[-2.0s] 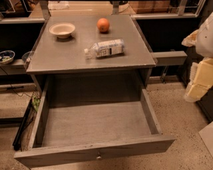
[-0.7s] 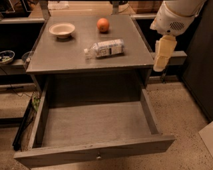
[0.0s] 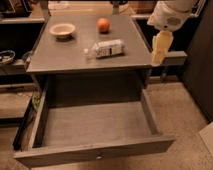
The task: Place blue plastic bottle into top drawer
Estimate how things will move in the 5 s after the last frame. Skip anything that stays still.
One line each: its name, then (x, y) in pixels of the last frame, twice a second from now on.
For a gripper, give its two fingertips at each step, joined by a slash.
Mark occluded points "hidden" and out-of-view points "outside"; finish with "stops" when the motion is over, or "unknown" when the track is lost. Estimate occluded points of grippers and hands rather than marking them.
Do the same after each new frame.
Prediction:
robot gripper: (155, 64)/(148, 23) (142, 56)/(134, 18) (135, 52)/(126, 15) (130, 51)/(122, 15) (126, 48)/(117, 14) (124, 51)/(116, 17) (122, 51)/(114, 19) (119, 54)/(111, 22) (117, 54)/(110, 23) (113, 54)/(107, 24) (109, 54)/(103, 26)

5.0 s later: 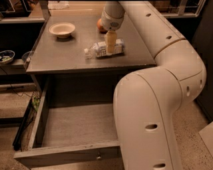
robot gripper: (109, 54)/(103, 26) (108, 57)/(101, 28) (108, 60)/(100, 31) (109, 61)/(101, 33) (110, 62)/(103, 34) (111, 62)/(104, 34) (112, 60)/(104, 33) (109, 56)/(105, 39) (109, 54)/(105, 41) (109, 54)/(106, 41) (111, 54)/(108, 41)

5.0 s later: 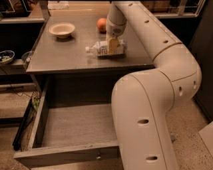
clear plastic bottle with blue label: (108, 48) (111, 42) (112, 40) (111, 40) (112, 44) (115, 50) (117, 56) (119, 66) (118, 69) (115, 73) (112, 83)
robot gripper: (111, 54)/(108, 41) (114, 48)/(111, 35) (114, 47)/(112, 33) (114, 49)/(111, 34) (115, 52)/(113, 37) (117, 58)/(115, 43) (120, 65)/(117, 48) (121, 75)/(119, 58) (120, 78)/(118, 61) (117, 83)/(115, 66) (113, 92)/(112, 76)

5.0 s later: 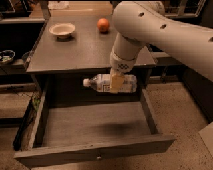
clear plastic bottle with blue label: (112, 83) (111, 84) (109, 85) (108, 88) (106, 96) (106, 97) (105, 98) (106, 100) (107, 105) (106, 109) (106, 110)
robot gripper: (113, 92)/(112, 76) (113, 93)/(112, 77) (111, 94)/(110, 78) (108, 97)/(109, 82) (106, 105)/(108, 90) (106, 105)/(108, 90) (105, 106)/(107, 92) (106, 107)/(107, 94) (107, 112)/(109, 99) (105, 117)/(108, 104) (105, 118)/(108, 104)

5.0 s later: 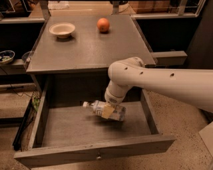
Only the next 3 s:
clear plastic bottle with blue label: (106, 110) (105, 115) (104, 118) (103, 119) (103, 121) (104, 119) (105, 118)
robot gripper: (105, 118)/(108, 104) (103, 123)/(107, 109) (103, 125)/(107, 112) (102, 127)/(106, 113) (102, 128)/(106, 115) (101, 129)/(107, 112) (100, 133)/(109, 106)

